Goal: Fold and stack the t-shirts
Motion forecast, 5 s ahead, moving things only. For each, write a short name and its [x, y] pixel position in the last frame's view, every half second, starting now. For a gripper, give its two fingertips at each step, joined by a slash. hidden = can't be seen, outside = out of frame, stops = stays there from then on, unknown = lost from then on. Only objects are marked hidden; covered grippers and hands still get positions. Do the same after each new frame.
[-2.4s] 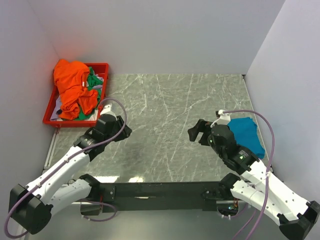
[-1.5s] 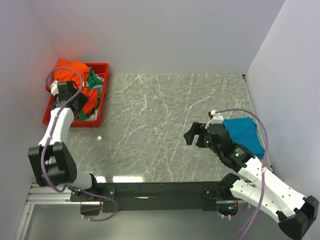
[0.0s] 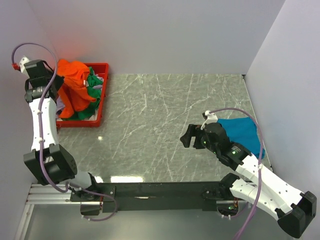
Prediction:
orange t-shirt: [74, 88] [115, 92] [146, 115] [149, 121] [149, 121] [149, 121] [148, 121] [152, 120] [166, 122] [172, 123] [171, 124]
robot's left gripper: [61, 79]/[61, 79] [105, 64]/[105, 64] [142, 98]/[142, 98] [135, 132]/[142, 129] [133, 132]/[140, 129] [132, 135]/[139, 132] [128, 137]/[135, 134] [120, 133]/[126, 128] [125, 131]/[131, 126] [141, 140]/[147, 137] [155, 151]/[165, 150]
robot's right gripper: [180, 138]/[195, 138] [181, 134]/[195, 134] [182, 134]/[197, 134] [177, 145]/[189, 147] [166, 144]/[176, 146] [163, 139]/[169, 142] [167, 140]/[167, 140] [193, 118]/[193, 118] [224, 106]/[224, 106] [228, 95]/[228, 95] [226, 92]/[226, 92]

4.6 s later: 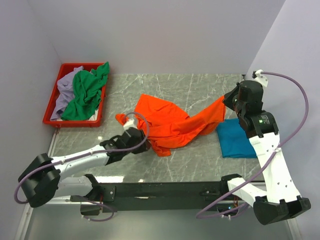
orange t-shirt: [171, 124] [171, 124] [170, 124] [165, 127] [165, 127] [165, 127] [165, 127] [163, 126] [156, 120] [166, 117] [166, 98]
robot's left gripper: [145, 146]/[151, 144] [157, 148]/[166, 148] [141, 137]/[141, 137] [120, 138]/[129, 135] [127, 161]/[132, 159] [125, 163]/[132, 159] [126, 161]/[134, 158] [131, 151]/[131, 151] [96, 107]/[96, 107] [76, 81]/[76, 81] [108, 42]/[108, 42]
robot's right gripper: [226, 94]/[226, 94] [226, 92]/[226, 92] [229, 92]/[229, 92] [224, 107]/[224, 107] [221, 110]/[221, 110] [219, 109]/[219, 109] [218, 109]/[218, 109] [219, 110]/[219, 110] [241, 94]/[241, 94] [276, 72]/[276, 72] [228, 37]/[228, 37]

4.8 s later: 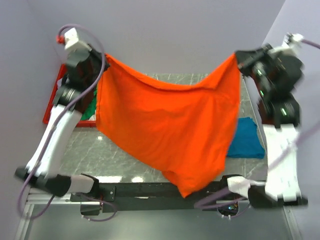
orange t-shirt: [171, 121] [156, 50] [157, 74] [157, 117] [157, 118] [157, 116] [157, 113] stops
robot's left gripper: [102, 55]/[102, 55] [89, 17]/[89, 17] [100, 74]/[100, 74] [104, 133]/[104, 133] [102, 141]/[102, 141] [100, 137]/[100, 136] [101, 133]/[101, 131] [101, 126]/[102, 124] [101, 120]/[102, 119] [106, 121]/[108, 118] [104, 126]/[107, 122]
robot's right gripper: [238, 51]/[238, 51] [239, 8]/[239, 8] [225, 84]/[225, 84] [209, 140]/[209, 140] [207, 149]/[207, 149] [209, 140]/[209, 140] [209, 122]/[209, 122] [205, 114]/[205, 114] [204, 111]/[204, 111] stops

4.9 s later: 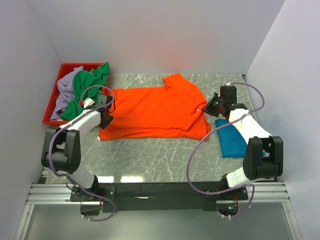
robot's left gripper: [104, 126]/[107, 122] [103, 130]/[106, 127] [103, 126]/[103, 126] [102, 120]/[102, 120] [103, 119]/[103, 118] [100, 119]/[108, 110] [106, 134]/[113, 126] [106, 134]/[112, 127] [103, 137]/[109, 131] [103, 136]/[110, 130] [104, 130]/[110, 124]
robot's right gripper: [202, 109]/[202, 109] [202, 109]/[202, 109] [202, 110]/[202, 110] [203, 106]/[203, 106] [201, 103]/[201, 103] [199, 106]/[206, 110] [203, 125]/[208, 128] [203, 128]/[205, 130] [210, 122]/[210, 122] [208, 125]/[216, 128] [209, 133]/[214, 137]

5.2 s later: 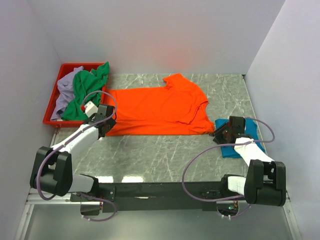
orange t-shirt: [158, 109] [158, 109] [158, 109] [158, 109] [160, 111] [160, 115] [161, 120] [161, 125] stops
robot's left gripper: [105, 129]/[110, 123] [106, 130]/[113, 124] [103, 138]/[109, 130] [104, 136]/[107, 133] [103, 134]/[103, 134] [100, 143]/[100, 143] [99, 152]/[102, 146] [97, 136]/[103, 126] [102, 120]/[109, 113] [108, 123]/[115, 117] [106, 126]/[112, 120]
robot's right gripper: [210, 134]/[213, 139] [208, 130]/[211, 135] [212, 131]/[213, 132] [213, 130]/[214, 130] [216, 131]/[217, 132] [220, 140]/[221, 140] [219, 146]/[222, 150] [215, 131]/[224, 141] [195, 112]/[204, 117] [195, 138]/[204, 143] [193, 137]/[199, 141]

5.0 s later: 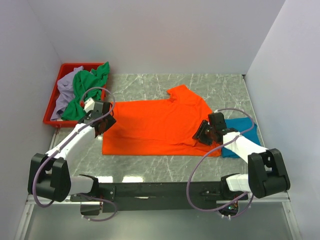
robot's left gripper: [106, 127]/[112, 121] [105, 135]/[109, 131] [107, 136]/[108, 135] [107, 135]/[107, 135] [105, 135]/[105, 135] [104, 136]/[104, 136] [103, 138]/[103, 138] [101, 140]/[106, 134] [105, 111]/[110, 105] [110, 102]/[114, 98] [108, 104]/[111, 101]
robot's right gripper: [193, 137]/[199, 141] [193, 137]/[196, 139] [193, 138]/[194, 138] [193, 134]/[193, 134] [193, 128]/[193, 128] [193, 126]/[193, 126] [192, 126]/[192, 126] [187, 120]/[193, 123] [191, 98]/[196, 102] [190, 88]/[194, 92] [190, 88]/[195, 92]

